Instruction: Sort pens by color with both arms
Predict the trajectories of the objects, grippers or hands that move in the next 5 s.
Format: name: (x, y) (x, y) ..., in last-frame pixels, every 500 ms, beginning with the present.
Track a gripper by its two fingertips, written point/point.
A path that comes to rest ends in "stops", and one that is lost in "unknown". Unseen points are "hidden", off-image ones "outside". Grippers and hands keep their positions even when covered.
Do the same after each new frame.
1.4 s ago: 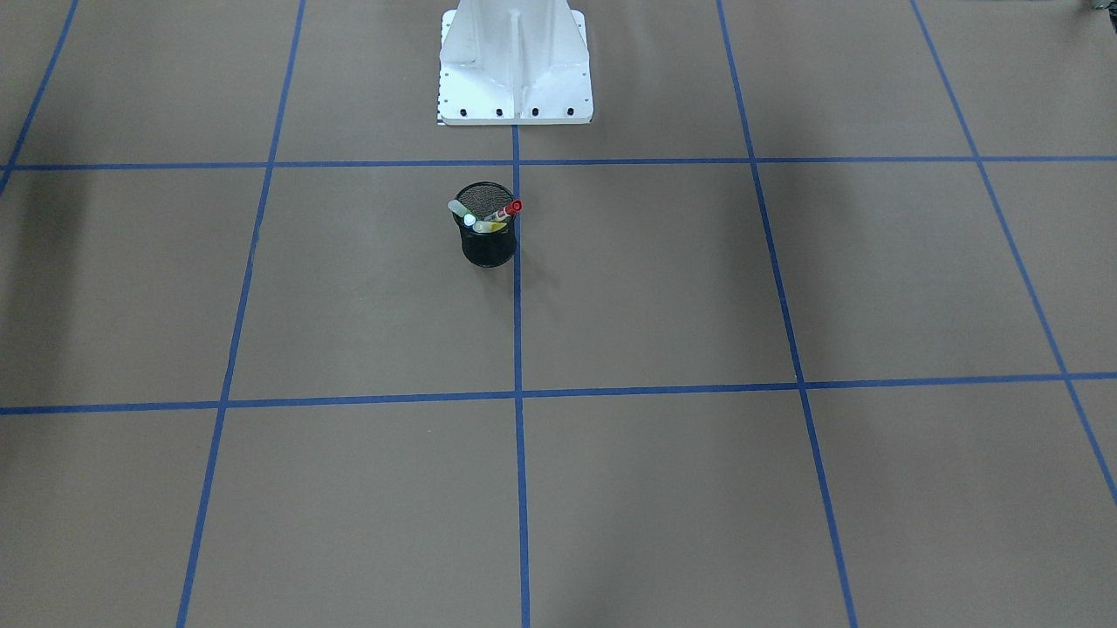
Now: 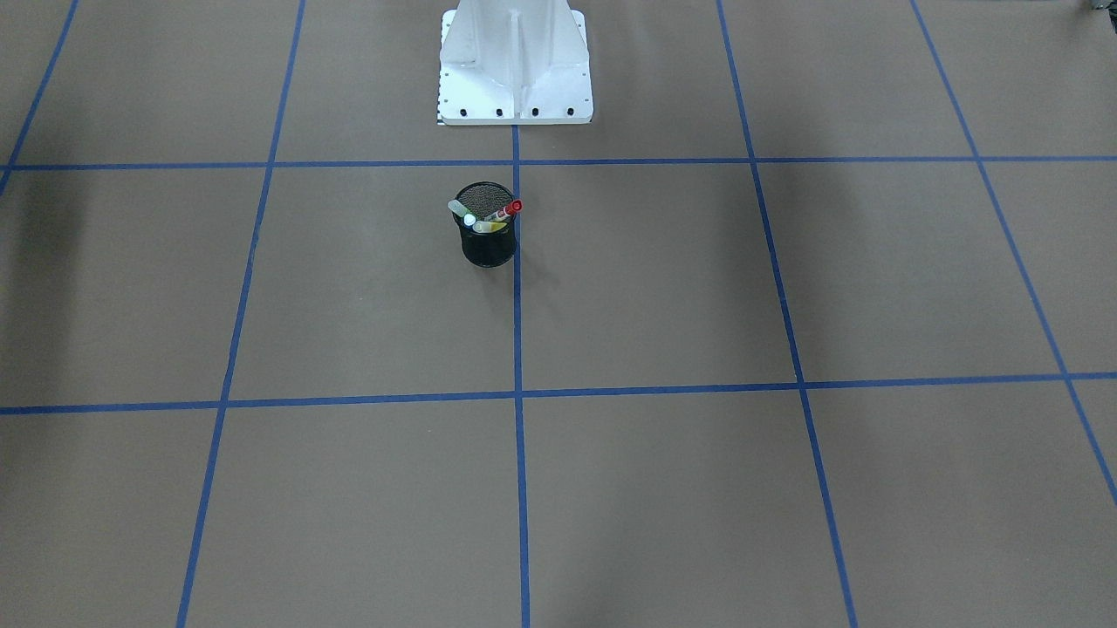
robot's right gripper: outside outside (113, 335)/(19, 359) (244, 294)/(161, 332) (351, 256)/(284, 303) (423, 221)/(372, 273) (475, 218)/(431, 270) (488, 221)/(450, 268) (491, 214)/(457, 257) (486, 215)/(457, 253) (483, 218)/(459, 249)

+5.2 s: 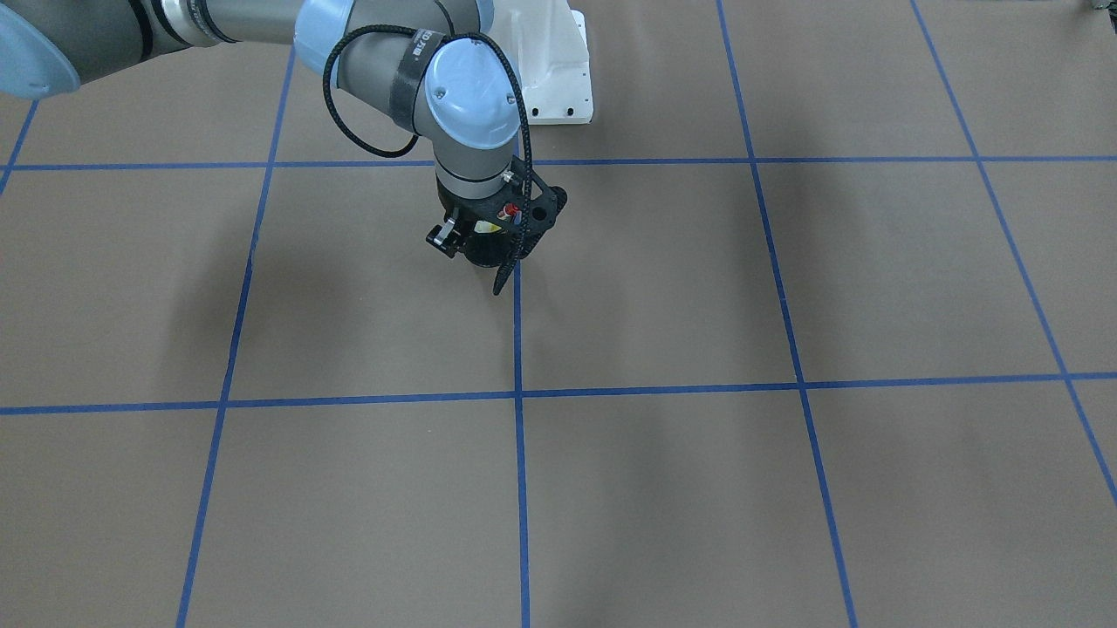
robot's right gripper: (482, 218)/(458, 249) (479, 216)/(457, 244) (480, 213)/(460, 239) (478, 215)/(463, 235) (478, 215)/(464, 235) (475, 215)/(462, 233) (477, 212)/(464, 229) (475, 214)/(466, 226) (475, 213)/(468, 223) (478, 208)/(471, 217) (480, 193)/(473, 203)

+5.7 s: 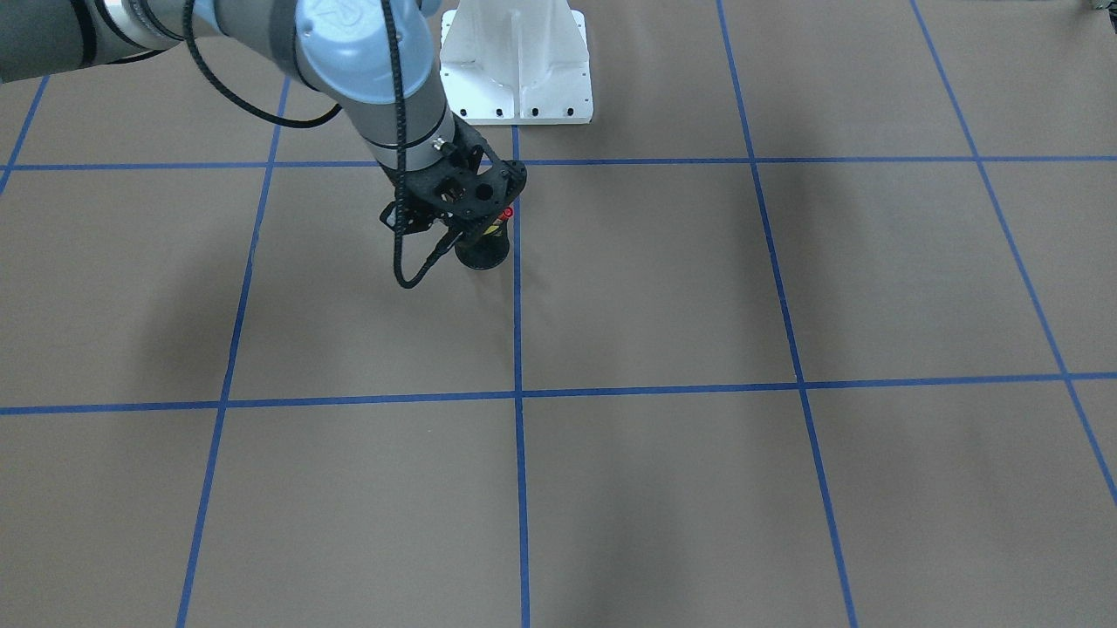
blue pen: hidden hidden (425, 304) (428, 357) (430, 410) (430, 413) (429, 395) (417, 379) stops
robot's left gripper: outside outside outside outside outside outside outside outside outside (1024, 270)/(958, 250) (820, 258)/(753, 241)
robot's right gripper: (441, 217)/(431, 227) (417, 236)/(405, 246) (425, 320)/(411, 329) (407, 399)/(391, 407) (425, 408)/(410, 414) (437, 399)/(422, 405) (452, 387)/(415, 402) (453, 341)/(382, 369) (404, 299)/(327, 323) (296, 305)/(211, 333) (241, 310)/(151, 335)

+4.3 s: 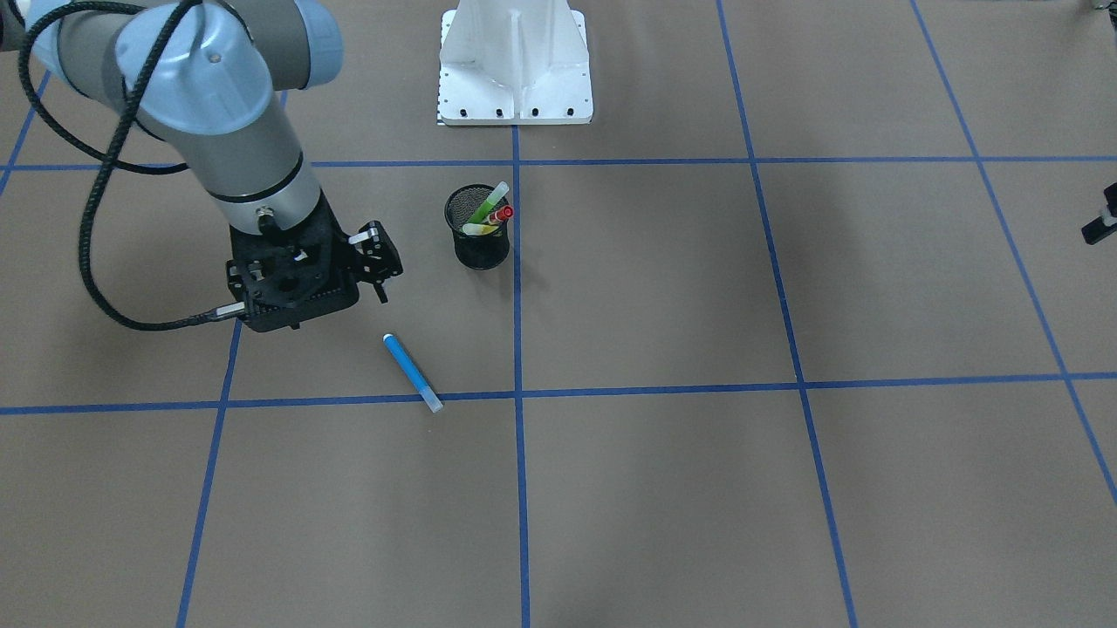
robot's left gripper: (1106, 266)/(1039, 246) (904, 266)/(839, 247) (722, 250)/(655, 233) (624, 246)/(557, 229) (575, 214)/(513, 197) (543, 215)/(487, 199) (534, 228)/(484, 214) (530, 229)/(488, 216) (525, 226)/(491, 215) (522, 224)/(494, 215) (517, 221)/(498, 215)
robot's right gripper: (345, 303)/(262, 329) (254, 306)/(166, 333) (237, 313)/(146, 337) (242, 311)/(152, 335) (255, 307)/(166, 332) stops

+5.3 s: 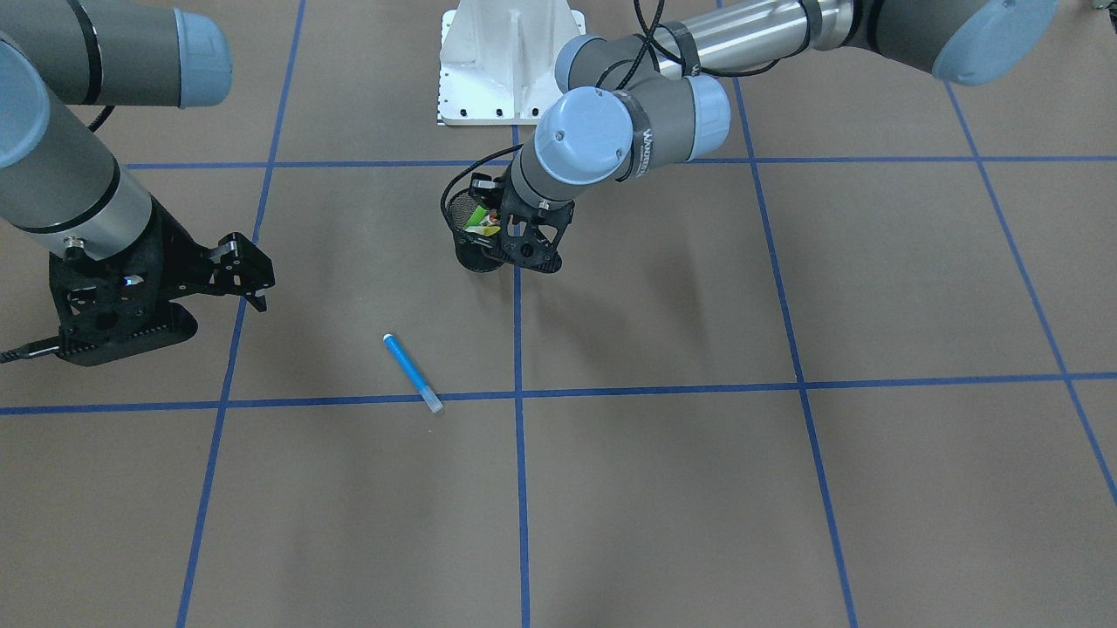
red and white marker: (487, 223) (482, 218) (478, 213) (487, 211) (495, 231) (497, 266) (499, 302) (491, 332) (478, 361) (479, 355) (480, 349)
robot's left gripper: (514, 219)/(499, 214) (506, 212)/(493, 207) (497, 190)/(485, 185) (506, 194)/(493, 189) (523, 190)/(510, 184) (530, 217)/(516, 214) (523, 279)/(508, 278) (494, 323)/(480, 323) (489, 348)/(475, 348) (479, 353)/(465, 353) (473, 340)/(457, 340)
robot's right gripper: (260, 306)/(172, 330) (260, 306)/(172, 330) (260, 306)/(171, 329) (260, 306)/(172, 329) (261, 306)/(173, 330) (261, 305)/(173, 329) (264, 304)/(176, 328) (268, 300)/(180, 324) (272, 294)/(184, 320) stops

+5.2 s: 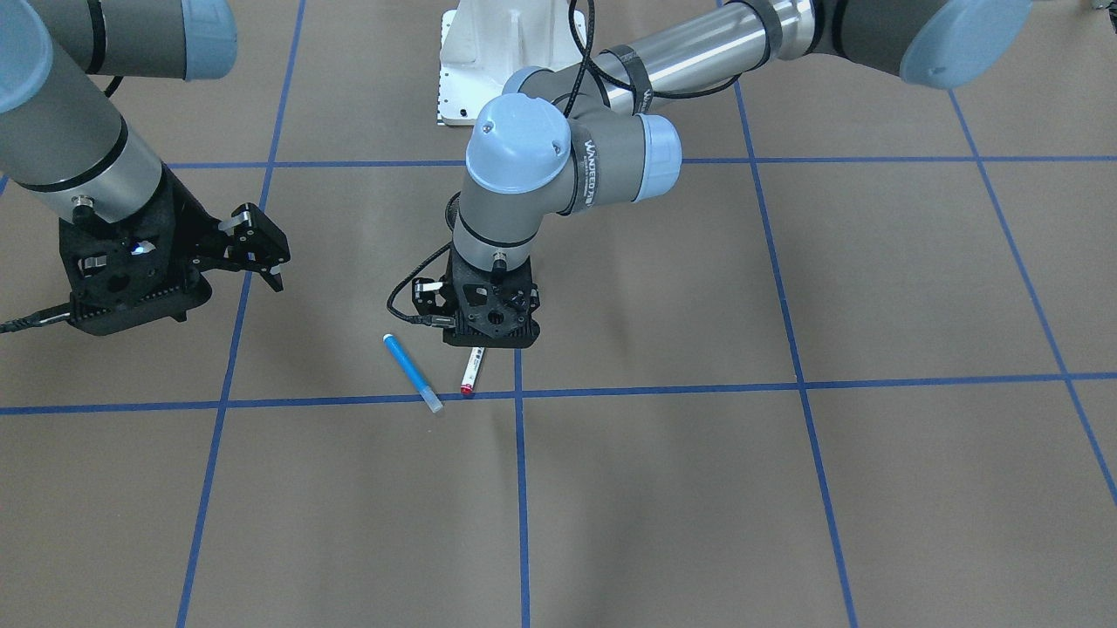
robot's left gripper: (475, 339)/(454, 338) (492, 333)/(451, 328) (584, 333)/(545, 324) (673, 318)/(635, 308) (712, 311)/(674, 300) (742, 319)/(703, 309) (805, 331)/(767, 319) (832, 339)/(793, 325) (844, 342)/(805, 328) stops
robot's right gripper: (276, 287)/(188, 314) (294, 286)/(206, 312) (372, 275)/(289, 292) (451, 265)/(373, 265) (511, 240)/(441, 231) (533, 231)/(470, 208) (518, 223)/(468, 184) (514, 209)/(474, 166) (518, 209)/(486, 170) (518, 215)/(488, 180) (512, 213)/(486, 180)

